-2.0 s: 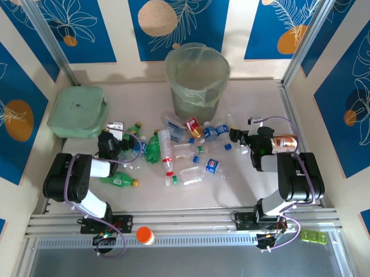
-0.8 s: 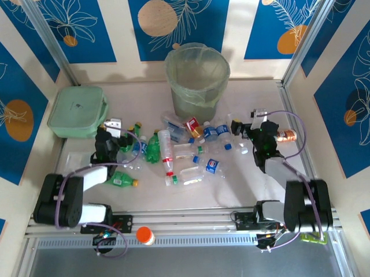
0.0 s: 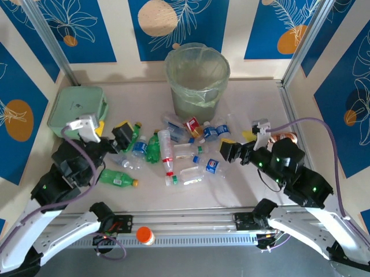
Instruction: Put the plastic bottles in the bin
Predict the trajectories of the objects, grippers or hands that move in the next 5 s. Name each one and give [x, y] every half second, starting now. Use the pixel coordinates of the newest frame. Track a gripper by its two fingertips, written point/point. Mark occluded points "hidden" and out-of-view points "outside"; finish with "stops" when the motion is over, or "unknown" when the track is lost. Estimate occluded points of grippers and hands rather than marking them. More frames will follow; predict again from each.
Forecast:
green bottle with yellow cap: [117, 179] [117, 179] [117, 179] [117, 179] [117, 180] [120, 163] [137, 139] [156, 121] [163, 116] [164, 114] [177, 98]
robot's left gripper: [105, 121]/[129, 120] [96, 169]/[113, 152] [104, 187]/[115, 169] [108, 188]/[117, 171] [109, 184]/[115, 172] [111, 165]/[118, 155] [132, 130]/[139, 125] [161, 112]/[164, 111] [168, 106]/[168, 107] [169, 105]/[169, 106] [155, 106]/[162, 110]
robot's right gripper: [221, 139]/[241, 132] [217, 152]/[234, 154] [215, 151]/[233, 153] [216, 147]/[232, 149] [216, 144]/[233, 146] [210, 144]/[228, 143] [193, 144]/[206, 140] [175, 147]/[184, 139] [166, 141]/[170, 137] [166, 137]/[167, 136] [176, 129]/[178, 128]

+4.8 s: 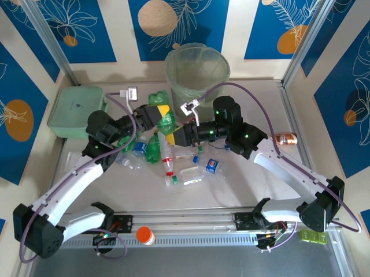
green bottle with yellow cap: [164, 115] [198, 73] [201, 56] [196, 62] [194, 66] hidden hidden hidden hidden hidden hidden
robot's left gripper: [168, 106]/[168, 107] [142, 108]/[155, 112] [140, 123]/[155, 125] [139, 124]/[155, 126] [138, 127]/[154, 127] [137, 127]/[154, 126] [125, 134]/[141, 126] [102, 148]/[114, 134] [95, 150]/[107, 135] [98, 151]/[109, 138] [100, 153]/[108, 144]
robot's right gripper: [167, 137]/[169, 135] [194, 97]/[197, 96] [200, 74]/[206, 74] [196, 81]/[201, 81] [195, 83]/[202, 83] [195, 83]/[204, 82] [198, 69]/[208, 68] [205, 100]/[216, 98] [211, 111]/[222, 107] [208, 114]/[218, 109] [208, 113]/[219, 108]

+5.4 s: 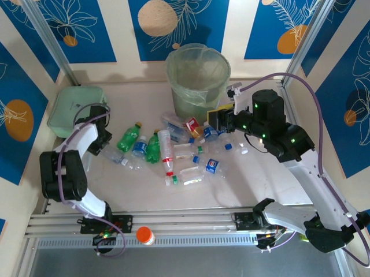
clear bottle with white cap: [112, 154] [110, 157] [111, 156] [116, 142] [133, 122] [151, 109] [160, 104] [163, 108] [173, 100] [196, 74] [202, 66]
robot's left gripper: [96, 151]/[102, 143] [96, 160]/[106, 146] [101, 161]/[107, 153] [98, 150]/[104, 143] [130, 116]/[135, 111] [162, 93]/[162, 94] [166, 94]/[164, 96] [169, 98]/[169, 100] [168, 98]/[169, 102] [135, 101]/[150, 106] [119, 121]/[141, 123]
robot's right gripper: [209, 113]/[220, 108] [209, 114]/[219, 109] [210, 115]/[221, 110] [198, 128]/[208, 121] [189, 118]/[197, 116] [174, 127]/[180, 124] [162, 120]/[168, 115] [161, 119]/[166, 116] [166, 120]/[170, 117] [189, 91]/[195, 91] [197, 61]/[206, 62]

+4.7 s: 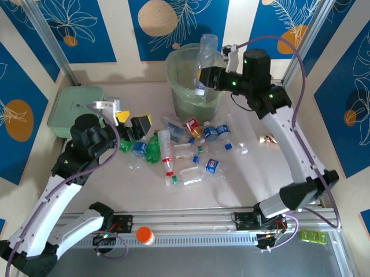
clear bottle with white cap: [205, 64] [199, 67] [194, 69] hidden hidden hidden hidden hidden hidden hidden hidden
clear bottle with red cap and label: [166, 152] [166, 152] [166, 152] [166, 152] [166, 152] [166, 152] [166, 152] [166, 152] [165, 152] [165, 147] [166, 139]
robot's left gripper: [129, 112]/[148, 115] [117, 123]/[139, 126] [118, 128]/[140, 130] [115, 127]/[137, 128] [123, 129]/[145, 130] [143, 130]/[161, 127] [152, 133]/[168, 129] [156, 135]/[171, 132] [159, 135]/[170, 134] [158, 128]/[168, 127] [158, 117]/[167, 117]
robot's right gripper: [199, 74]/[206, 74] [195, 59]/[204, 60] [190, 78]/[200, 79] [189, 78]/[202, 79] [192, 69]/[206, 68] [199, 110]/[213, 108] [204, 129]/[217, 128] [202, 129]/[215, 128] [204, 130]/[216, 129] [204, 130]/[217, 129] [190, 132]/[202, 129]

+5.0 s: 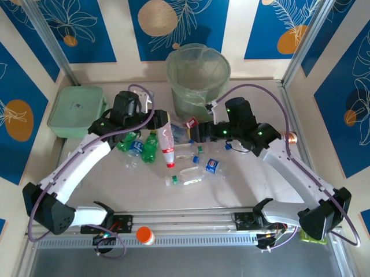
clear bottle with red cap and label: [166, 139] [177, 136] [183, 135] [186, 129] [195, 101] [205, 54] [202, 56] [195, 71] [195, 88] [198, 93] [198, 93]
robot's left gripper: [158, 117]/[167, 116] [174, 108]/[179, 110] [177, 108]/[180, 109] [165, 105]/[174, 112] [142, 114]/[158, 118] [142, 119]/[159, 124] [140, 119]/[157, 124] [139, 120]/[156, 125] [138, 120]/[155, 125] [136, 120]/[154, 124] [136, 124]/[153, 127]
robot's right gripper: [189, 133]/[201, 129] [180, 131]/[188, 127] [177, 131]/[180, 129] [180, 129]/[183, 127] [195, 93]/[203, 92] [203, 44]/[213, 45] [192, 59]/[201, 60] [186, 78]/[196, 78] [185, 83]/[199, 82] [186, 72]/[200, 71] [182, 57]/[198, 54]

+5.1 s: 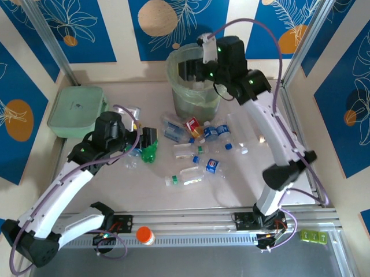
clear square bottle with green neck band: [186, 177] [186, 177] [186, 177] [186, 177] [186, 176] [185, 166] [185, 139] [181, 119] [186, 119] stops
robot's left gripper: [139, 126]/[155, 130] [160, 146]/[173, 158] [182, 161]/[188, 181] [186, 162]/[192, 182] [187, 169]/[190, 182] [188, 165]/[191, 175] [184, 131]/[193, 139] [174, 110]/[184, 112] [183, 111]/[188, 112] stops
robot's right gripper: [181, 65]/[198, 61] [209, 110]/[224, 105] [227, 124]/[242, 121] [231, 129]/[246, 125] [231, 130]/[245, 126] [230, 131]/[245, 127] [222, 133]/[235, 129] [195, 139]/[205, 134] [187, 135]/[188, 131] [187, 134]/[187, 132] [189, 132]/[188, 130]

